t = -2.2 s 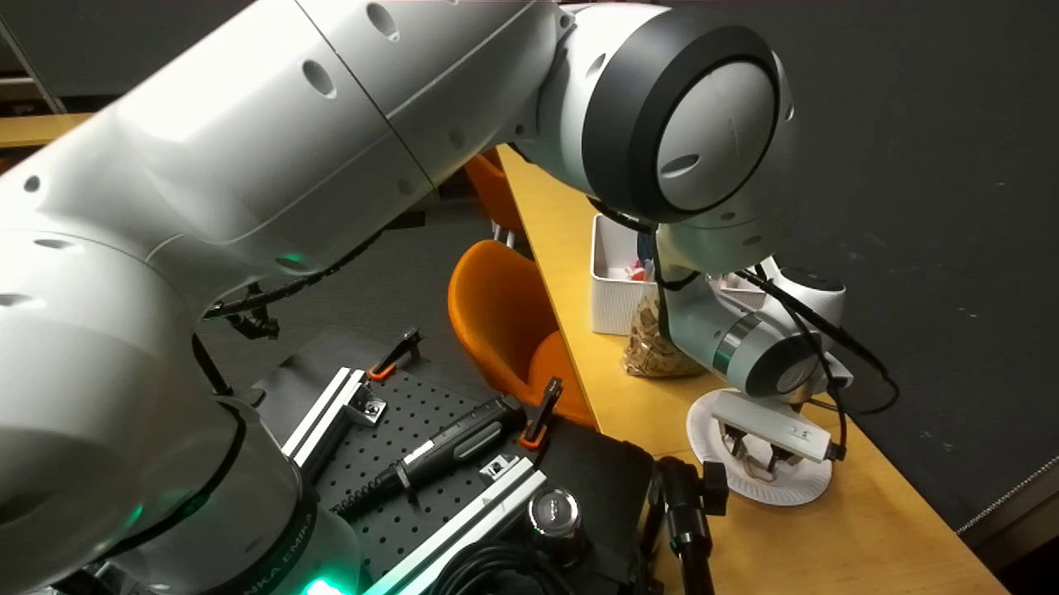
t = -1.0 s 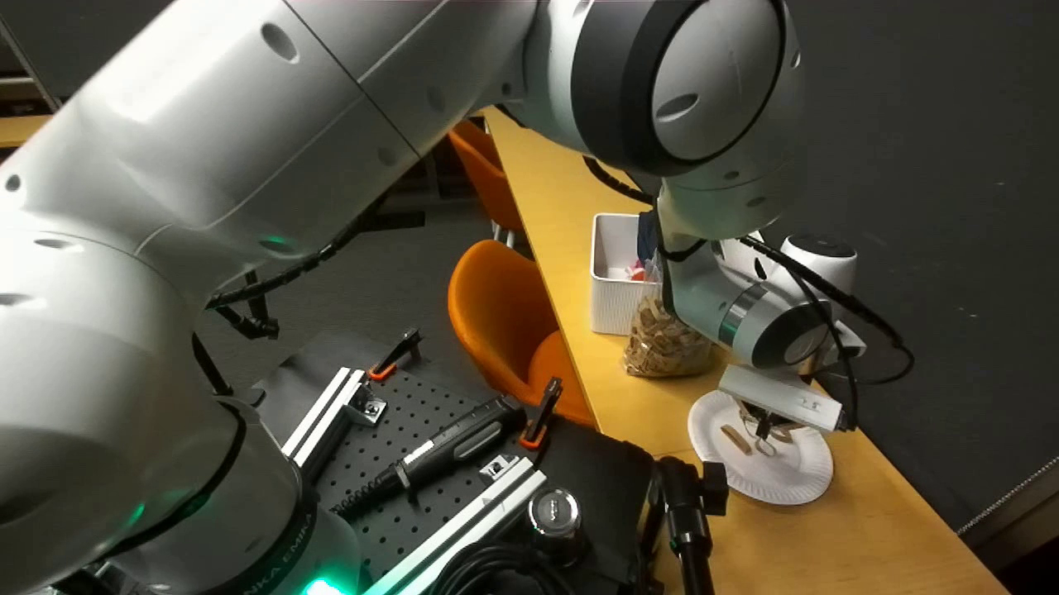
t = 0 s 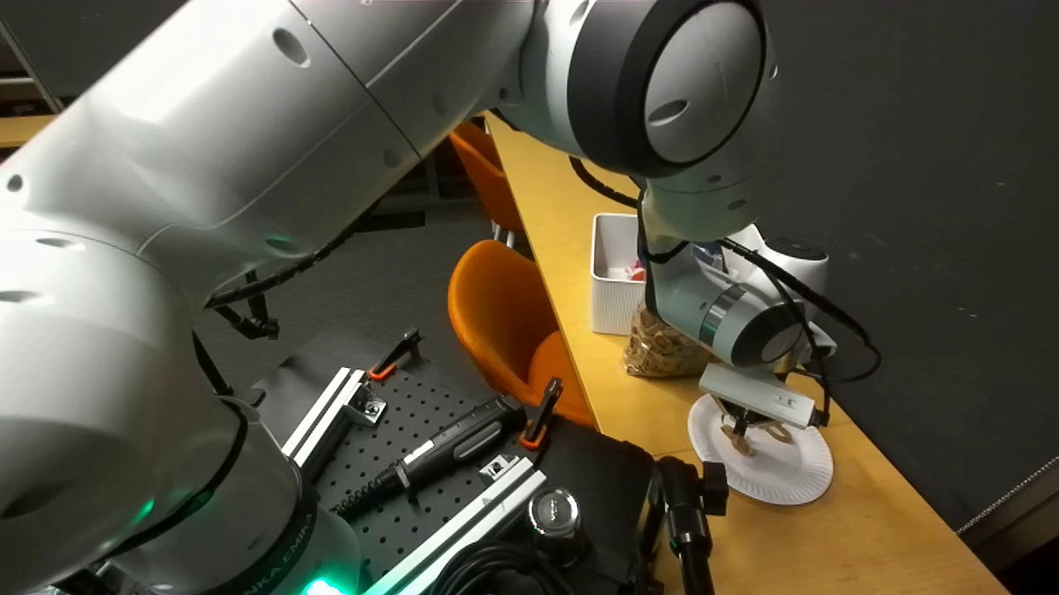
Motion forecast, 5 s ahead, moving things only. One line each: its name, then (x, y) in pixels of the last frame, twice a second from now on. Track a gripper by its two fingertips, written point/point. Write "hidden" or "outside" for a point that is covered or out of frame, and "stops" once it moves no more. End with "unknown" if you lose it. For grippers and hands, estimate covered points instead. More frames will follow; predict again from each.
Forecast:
tan rubber band: (741, 445) (741, 449) (741, 452) (743, 451) (749, 439) (778, 418) (781, 332) (771, 253) (736, 260) (701, 268) (683, 284)
tan rubber band: (735, 440) (735, 440) (735, 441) (739, 444) (742, 434) (767, 408) (773, 324) (766, 248) (731, 256) (696, 264) (677, 282)
gripper: (742, 432)/(740, 431) (748, 439)/(733, 433) (744, 447)/(729, 440) (740, 442)/(738, 441) (748, 429)/(746, 428) (772, 413)/(769, 412) (818, 322)/(815, 322) (764, 228)/(762, 227) (701, 226)/(699, 226) (689, 245)/(687, 245) (695, 258)/(682, 258)

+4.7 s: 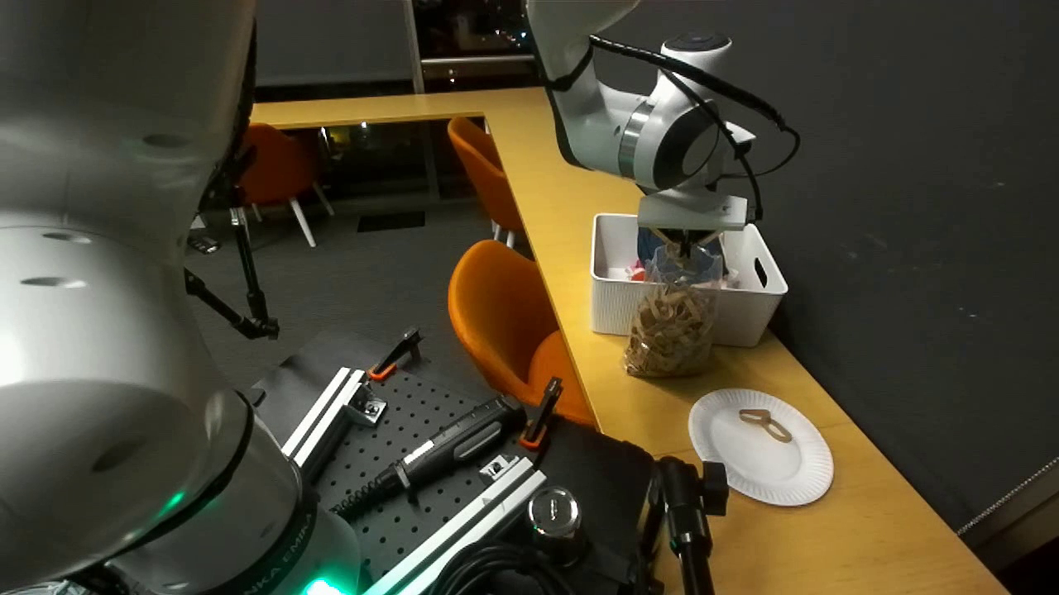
tan rubber band: (685, 271) (682, 292) (682, 297) (682, 297) (682, 297) (682, 297) hidden hidden hidden hidden hidden
tan rubber band: (680, 268) (675, 291) (675, 296) (675, 296) (675, 296) (675, 296) hidden hidden hidden hidden hidden
gripper: (687, 255)/(685, 255) (709, 258)/(681, 257) (768, 258)/(708, 255) (811, 321)/(745, 307) (796, 373)/(735, 354) (774, 397)/(720, 379) (791, 432)/(737, 411) (803, 436)/(750, 417) (794, 429)/(743, 409) (780, 426)/(750, 414) (757, 415)/(756, 414)

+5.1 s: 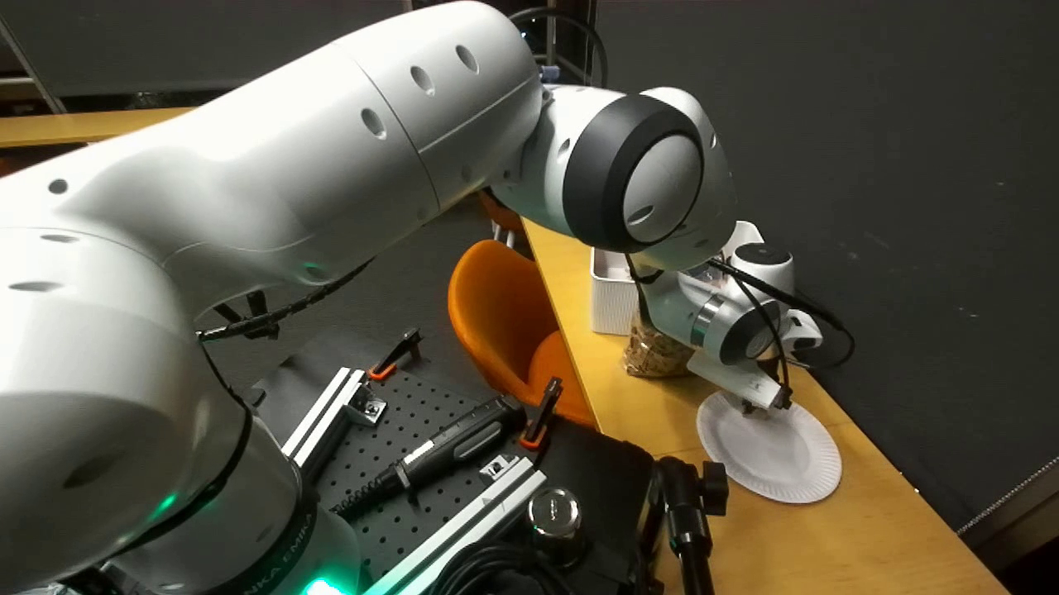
tan rubber band: (750, 407) (736, 387) (737, 390) (738, 413) (738, 418) (738, 418) (745, 424) (744, 423) (756, 405) (777, 369) (790, 304)
tan rubber band: (761, 408) (746, 413) (746, 413) (746, 413) (746, 413) (746, 413) (751, 422) (749, 422) (759, 405) (780, 369) (793, 304)
gripper: (750, 409)/(749, 409) (740, 387)/(740, 386) (742, 394)/(741, 393) (748, 418)/(746, 416) (765, 430)/(736, 413) (774, 433)/(731, 409) (762, 427)/(746, 419) (751, 424)/(750, 423) (766, 406)/(764, 405) (790, 377)/(789, 376) (811, 297)/(809, 297)

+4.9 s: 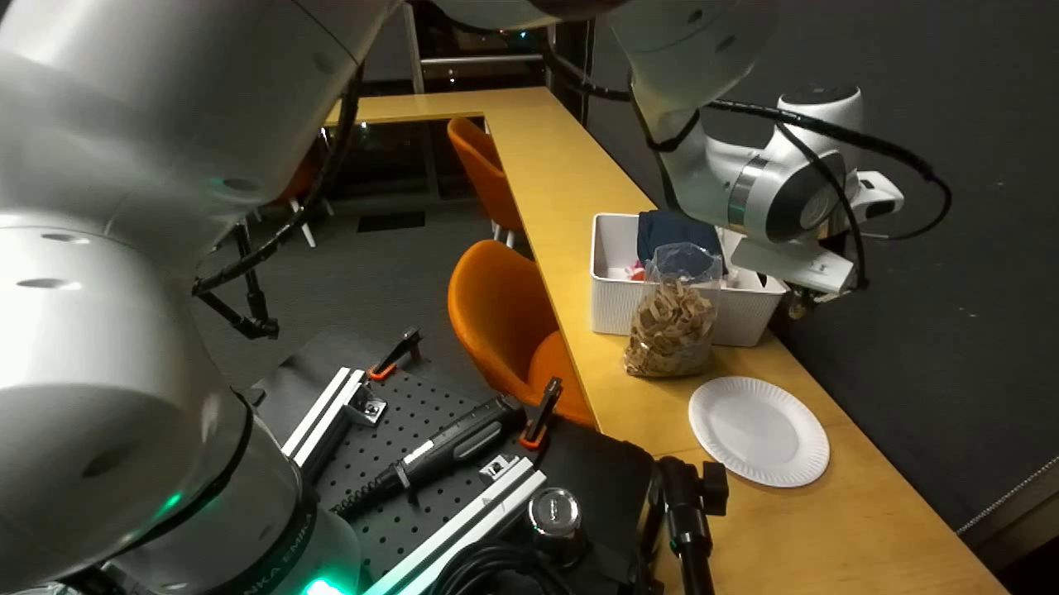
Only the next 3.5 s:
tan rubber band: (796, 309) (748, 272) (703, 242) (683, 256) (683, 278) (682, 289) stops
tan rubber band: (799, 309) (751, 272) (707, 242) (687, 256) (687, 278) (687, 290) stops
gripper: (811, 310)/(810, 309) (766, 246)/(765, 246) (708, 232)/(707, 232) (689, 248)/(688, 248) (698, 264)/(682, 262) (716, 258)/(672, 254) (731, 231)/(676, 229) (714, 218)/(658, 221)

